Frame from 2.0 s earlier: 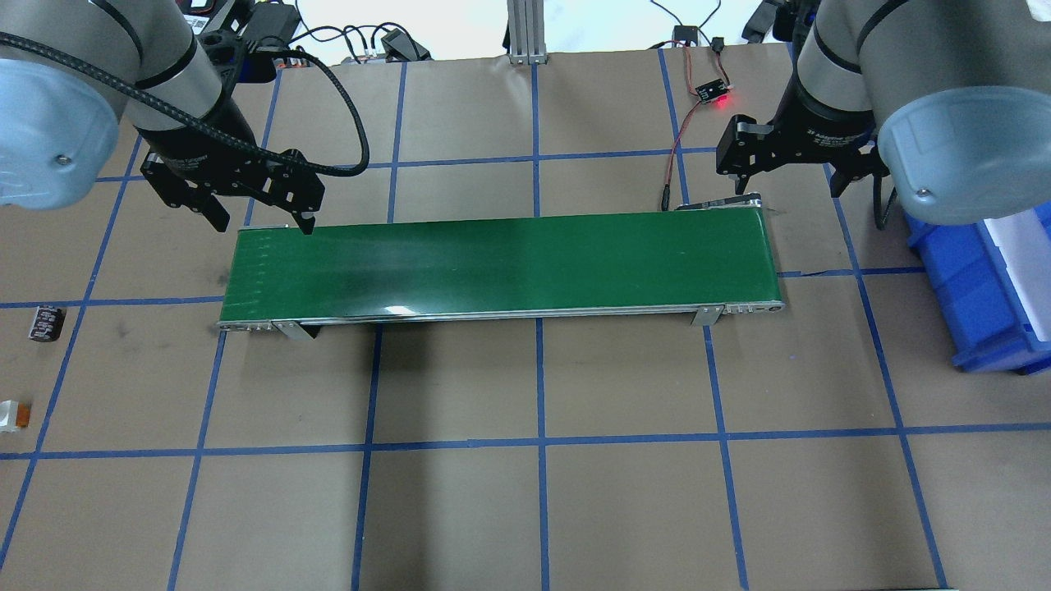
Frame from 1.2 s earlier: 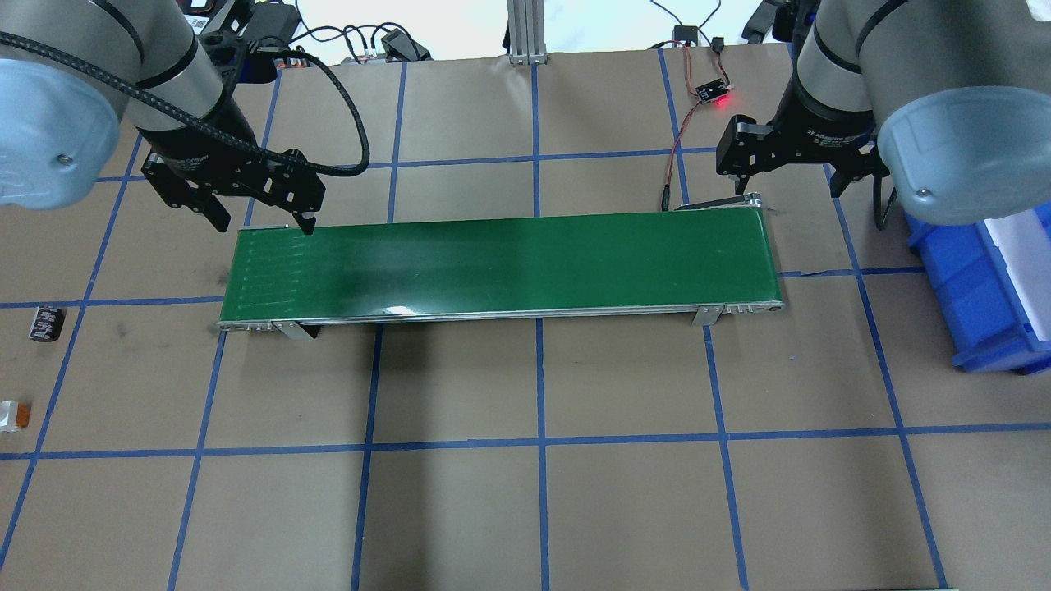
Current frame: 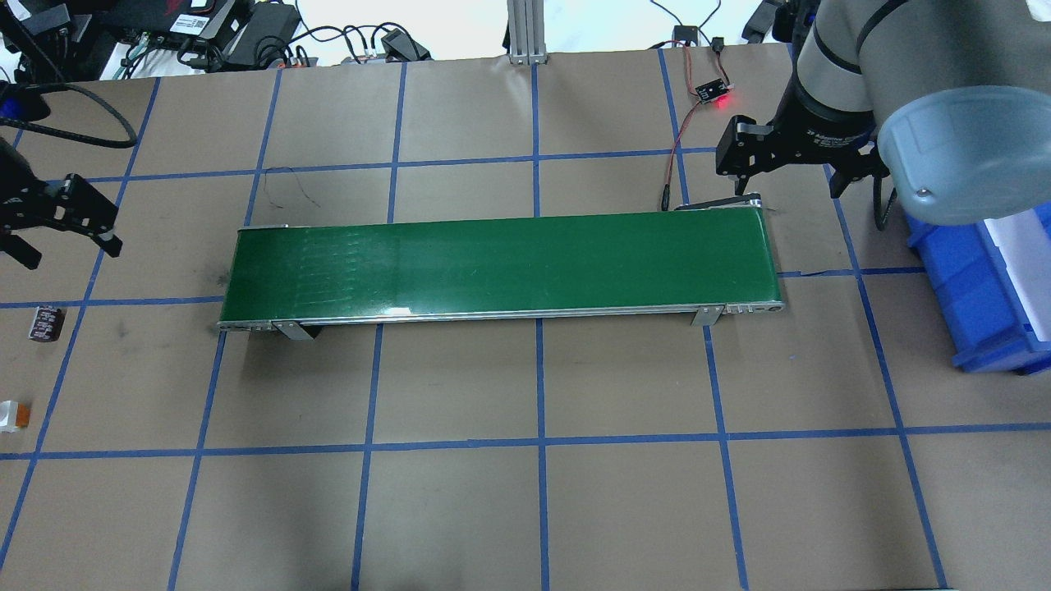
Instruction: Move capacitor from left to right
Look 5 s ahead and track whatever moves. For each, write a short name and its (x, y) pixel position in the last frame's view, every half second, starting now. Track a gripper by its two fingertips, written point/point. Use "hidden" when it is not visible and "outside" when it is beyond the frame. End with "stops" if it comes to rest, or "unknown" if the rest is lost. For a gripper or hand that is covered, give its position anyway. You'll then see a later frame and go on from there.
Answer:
robot's left gripper: (39, 263)/(114, 251) outside outside/(5, 304) outside/(34, 316) outside/(55, 305) (14, 309)/(67, 305) (29, 327)/(78, 324) (22, 346)/(73, 348) (13, 368)/(64, 370) outside/(50, 332) (10, 300)/(59, 298)

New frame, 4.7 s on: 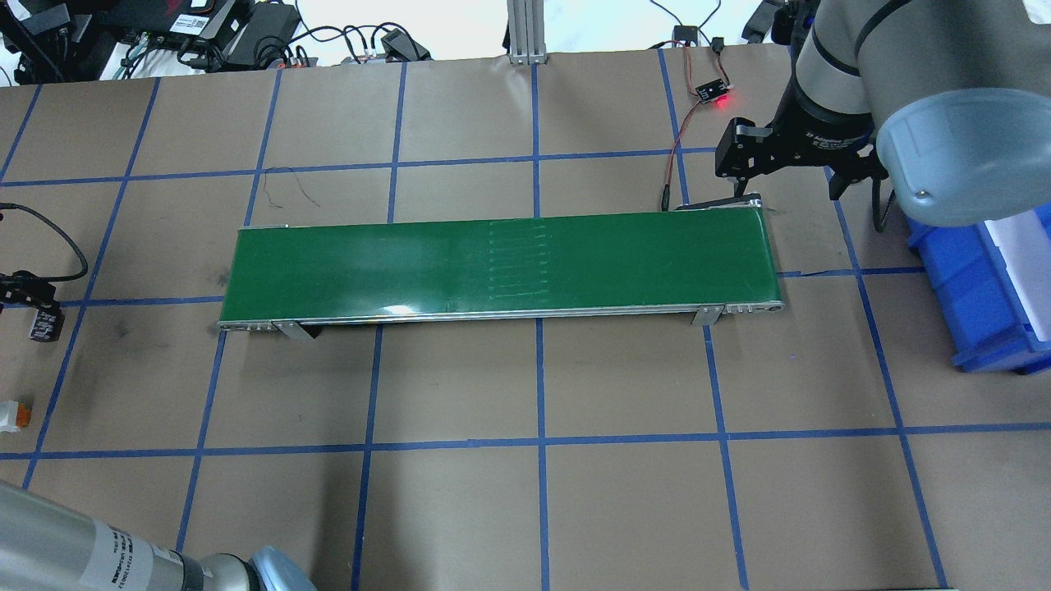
black cylindrical capacitor: (46, 323) (46, 323) (46, 323) (46, 324) (46, 325) (39, 321) (38, 293) (85, 257) (159, 229) (218, 217) (241, 229)
robot's left gripper: (0, 314)/(54, 313) (16, 300)/(64, 297) (26, 304)/(71, 301) (35, 310)/(76, 308) (38, 315)/(71, 313) (37, 319)/(58, 318) (31, 294)/(53, 293) (46, 228)/(70, 229) (144, 189)/(166, 192) (219, 210)/(240, 213) (238, 223)/(259, 222)

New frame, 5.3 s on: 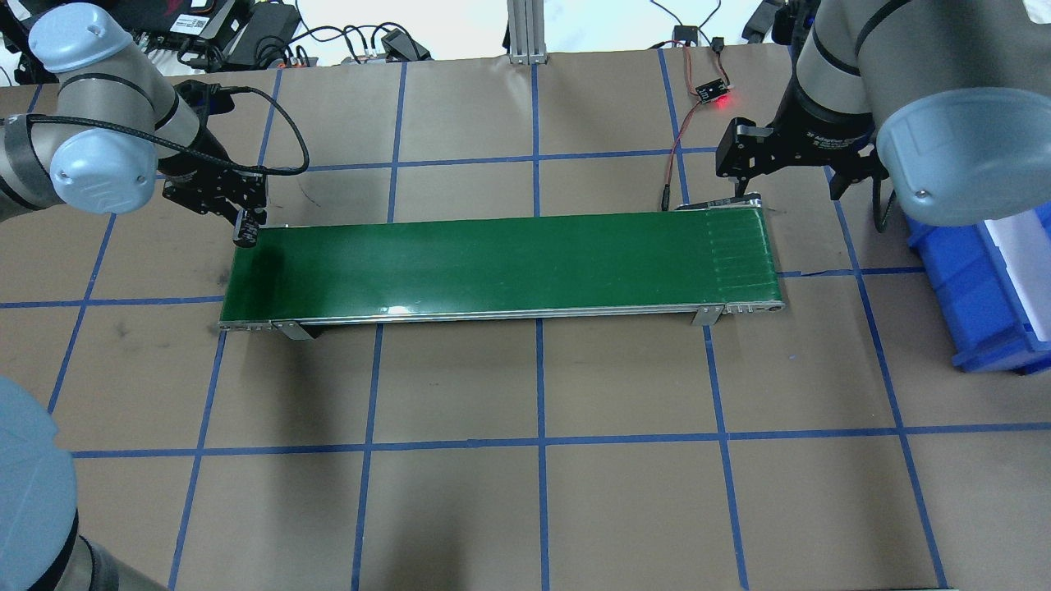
black cylindrical capacitor: (248, 228) (249, 257) (257, 263) (270, 262) (292, 261) (315, 261) (336, 261) (356, 260) (376, 260) (397, 259) (421, 258)
robot's left gripper: (242, 223)/(263, 221) (244, 259)/(265, 256) (241, 258)/(265, 255) (213, 237)/(272, 231) (180, 193)/(243, 186) (144, 174)/(212, 166) (129, 172)/(200, 164) (131, 186)/(205, 179) (168, 229)/(241, 224) (177, 243)/(250, 239) (179, 244)/(252, 241)
robot's right gripper: (741, 189)/(828, 192) (741, 190)/(828, 193) (741, 190)/(828, 193) (741, 190)/(828, 193) (740, 193)/(827, 196) (729, 201)/(812, 201) (704, 195)/(780, 193) (671, 190)/(741, 193) (656, 205)/(723, 208) (641, 232)/(703, 237) (633, 232)/(692, 237)

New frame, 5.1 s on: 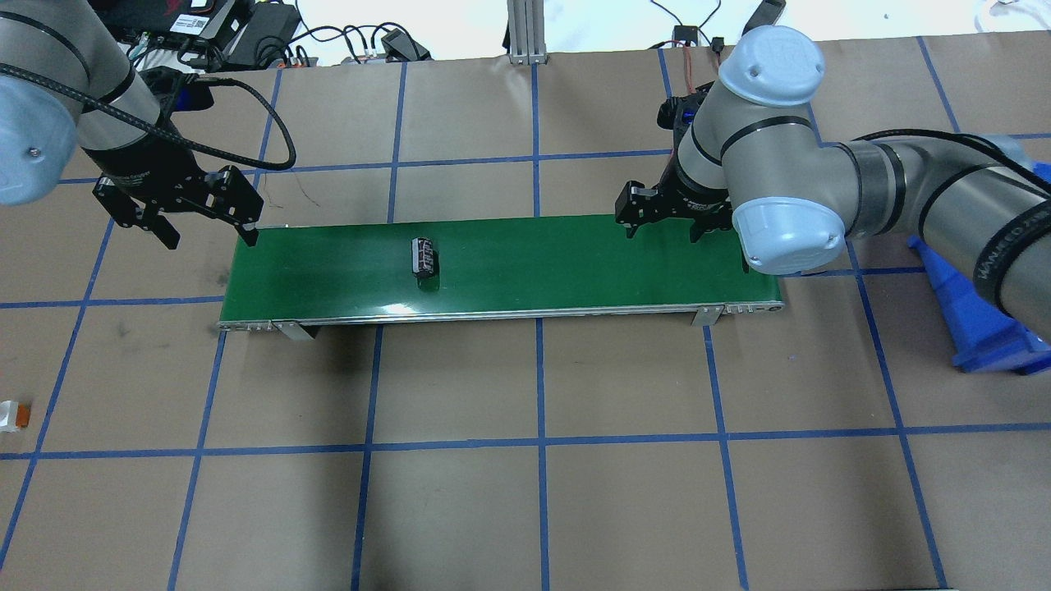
black cylindrical capacitor: (424, 258) (445, 256) (470, 255) (493, 254) (515, 253) (537, 253) (560, 251) (583, 251) (606, 250) (629, 250) (654, 246)
robot's right gripper: (632, 231)/(690, 236) (628, 227)/(686, 232) (628, 227)/(686, 232) (628, 228)/(685, 233) (618, 227)/(675, 232) (604, 232)/(660, 237) (608, 243)/(663, 248) (607, 243)/(663, 248) (604, 228)/(665, 234) (611, 248)/(667, 253) (628, 262)/(662, 264)

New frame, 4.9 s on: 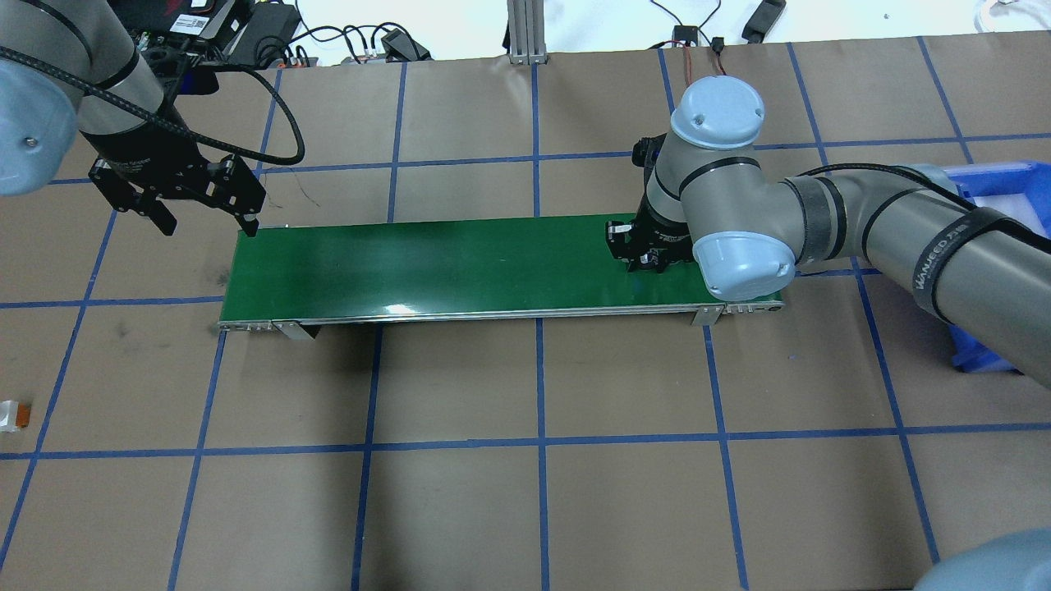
black cylindrical capacitor: (650, 250) (675, 220) hidden hidden hidden hidden hidden (1002, 248) stops
robot's right gripper: (624, 264)/(664, 266) (662, 229)/(685, 229) (778, 189)/(805, 186) (953, 178)/(987, 172) outside outside (1024, 242)/(1048, 239) (1005, 241)/(1030, 238) (1000, 238)/outside (1039, 202)/outside (1035, 159)/outside

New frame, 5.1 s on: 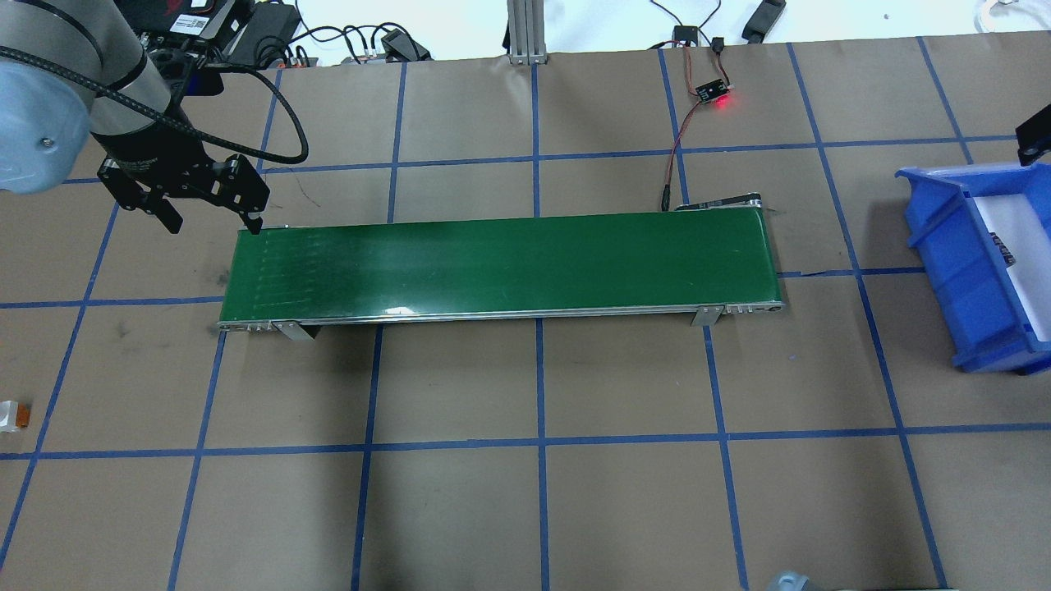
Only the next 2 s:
robot's right gripper: (1028, 155)/outside (924, 156)/(1012, 154) (784, 165)/(869, 168) (716, 178)/(800, 183) (713, 179)/(796, 184)

